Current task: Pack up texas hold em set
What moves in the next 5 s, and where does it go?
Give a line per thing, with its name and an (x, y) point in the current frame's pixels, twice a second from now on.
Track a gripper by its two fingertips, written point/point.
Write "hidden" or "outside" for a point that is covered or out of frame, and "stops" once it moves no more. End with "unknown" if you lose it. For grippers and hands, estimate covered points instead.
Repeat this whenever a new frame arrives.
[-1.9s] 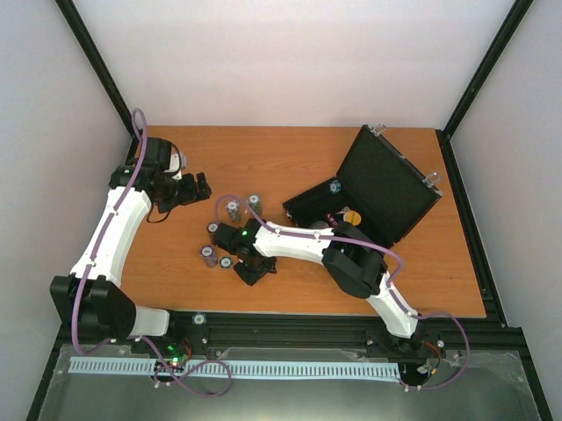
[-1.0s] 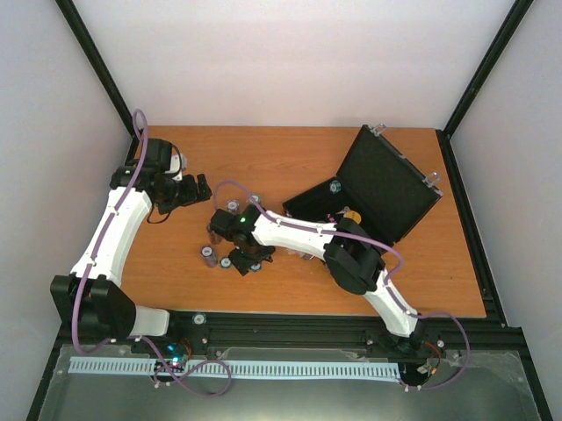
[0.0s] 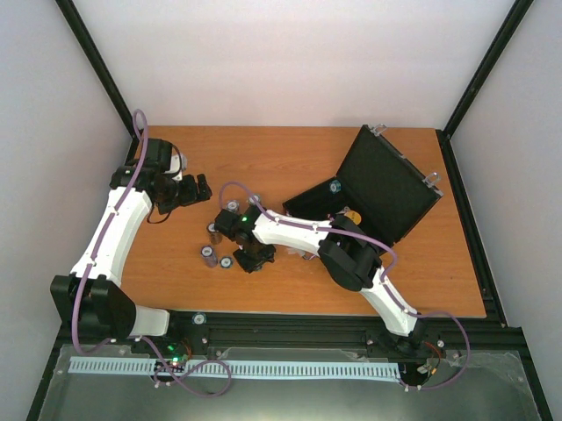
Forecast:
robot's right gripper: (251, 269)/(261, 262) (252, 268)/(262, 261) (245, 269)/(271, 252) (250, 265)/(274, 250) (257, 265)/(268, 258) (258, 265)/(268, 259) (253, 267)/(272, 256) (249, 269)/(266, 259) (255, 266)/(266, 260) (258, 267)/(268, 260) (252, 268)/(274, 254)

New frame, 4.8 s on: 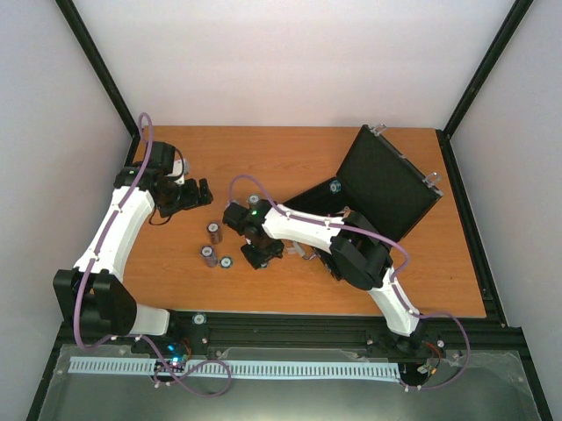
blue and white poker chip: (262, 263) (262, 263) (262, 263) (262, 263) (262, 263) (262, 263) hidden hidden (272, 256) stops
robot's right gripper: (257, 265)/(269, 257) (247, 272)/(274, 255) (257, 265)/(266, 259) (257, 264)/(266, 258) (255, 266)/(273, 254) (250, 270)/(271, 256) (258, 266)/(268, 260) (257, 265)/(267, 259) (252, 265)/(273, 250) (259, 265)/(285, 247) (264, 262)/(282, 249)

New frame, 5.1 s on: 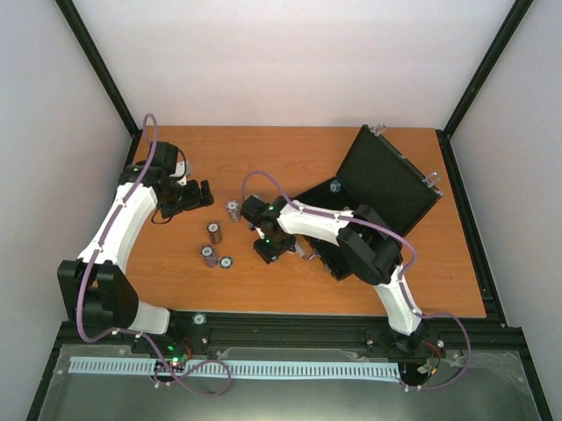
robot's left gripper: (183, 209)/(213, 200) (183, 209)/(213, 200) (183, 209)/(213, 200) (183, 209)/(213, 200) (183, 209)/(213, 200) (183, 209)/(213, 200) (183, 209)/(213, 200) (186, 208)/(216, 201) (201, 225)/(227, 226) (199, 248)/(223, 243) (201, 254)/(222, 246)
robot's right gripper: (266, 260)/(280, 250) (267, 258)/(273, 255) (264, 264)/(285, 250) (255, 269)/(275, 255) (262, 264)/(273, 257) (263, 263)/(272, 257) (268, 265)/(276, 259) (257, 258)/(283, 239) (282, 240)/(311, 225) (290, 233)/(319, 220) (298, 230)/(326, 217)

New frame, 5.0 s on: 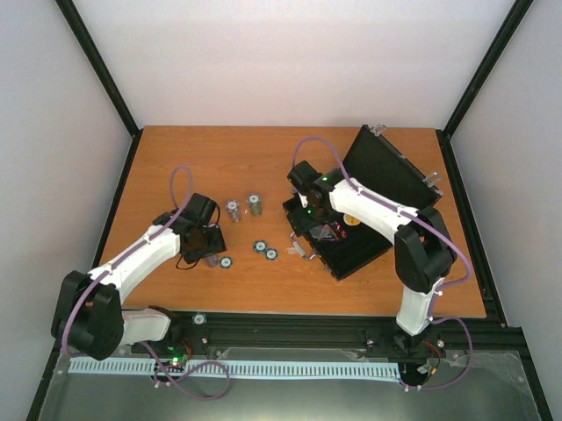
purple chip stack: (209, 256) (209, 256) (215, 223) (258, 196) (291, 193) (323, 192) (334, 193) (333, 197) (331, 200) (327, 204) (327, 204)
robot's left gripper: (201, 254)/(222, 246) (206, 255)/(216, 251) (207, 226)/(218, 221) (251, 195)/(259, 189) (297, 182)/(305, 176) (320, 195)/(327, 188) (330, 194)/(337, 186) (328, 200)/(336, 191) (326, 205)/(339, 190) (313, 220)/(335, 201) (269, 205)/(296, 190)
robot's right gripper: (298, 230)/(327, 217) (304, 231)/(333, 218) (317, 213)/(347, 204) (335, 199)/(366, 195) (346, 204)/(378, 201) (355, 206)/(387, 205) (356, 207)/(388, 207) (355, 207)/(386, 207) (353, 208)/(385, 208) (353, 209)/(384, 209) (340, 209)/(370, 209)

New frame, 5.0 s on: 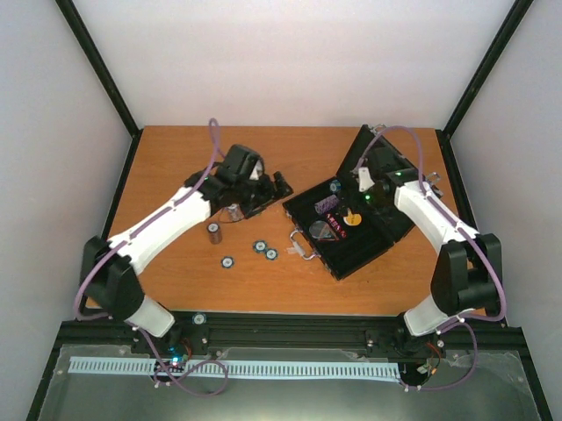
robot's left gripper: (266, 207)/(292, 191) (223, 228)/(252, 212) (215, 230)/(244, 214) (216, 232)/(245, 216) (214, 238)/(242, 220) (211, 258)/(234, 246) (218, 265)/(241, 255) (221, 262)/(242, 254) (221, 264)/(239, 258) (222, 263)/(236, 260) (223, 263)/(235, 260)
robot's right gripper: (337, 210)/(367, 209) (293, 216)/(318, 214) (287, 218)/(311, 216) (296, 211)/(323, 205) (298, 210)/(326, 203) (293, 213)/(321, 204) (295, 209)/(323, 199) (298, 213)/(326, 203) (301, 219)/(328, 208) (305, 223)/(332, 212) (307, 226)/(335, 215)

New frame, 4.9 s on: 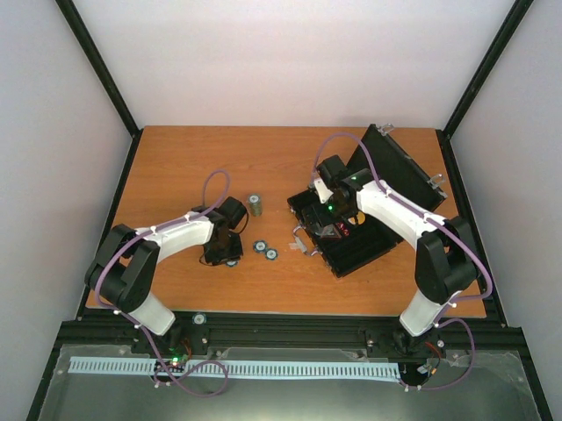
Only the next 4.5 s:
blue and white poker chip: (232, 261) (232, 261) (232, 261) (232, 262) (231, 262) (235, 258) (245, 249) (255, 241) (257, 242) (259, 244)
robot's left gripper: (225, 262)/(234, 260) (216, 265)/(239, 261) (222, 264)/(245, 260) (224, 265)/(242, 262) (225, 264)/(237, 263) (227, 260)/(238, 258) (239, 247)/(251, 246) (249, 242)/(261, 241) (253, 243)/(265, 242) (255, 244)/(267, 244)
robot's right gripper: (307, 226)/(335, 215) (307, 226)/(334, 215) (306, 226)/(334, 215) (307, 227)/(334, 217) (307, 228)/(334, 217) (307, 228)/(334, 217) (309, 227)/(337, 216) (318, 219)/(347, 211) stops

